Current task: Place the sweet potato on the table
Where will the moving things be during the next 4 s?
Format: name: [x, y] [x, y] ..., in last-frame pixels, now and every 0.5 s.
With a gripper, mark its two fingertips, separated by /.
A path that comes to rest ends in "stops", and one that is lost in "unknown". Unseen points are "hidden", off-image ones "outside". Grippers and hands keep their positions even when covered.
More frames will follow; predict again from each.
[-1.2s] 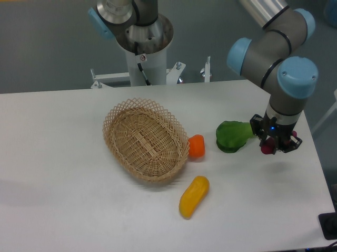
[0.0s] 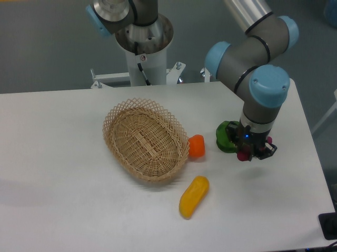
purple sweet potato: [254, 149] [216, 163] [143, 173] [110, 178] [85, 183] [86, 189] [86, 194] stops
gripper: [246, 156]/[244, 155] [209, 169]/[207, 167] [135, 178]/[133, 177] [82, 183]/[80, 181] [83, 187]/[71, 174] [89, 190]/[71, 170] [152, 189]/[128, 172] [222, 175]/[195, 159] [255, 162]/[229, 146]

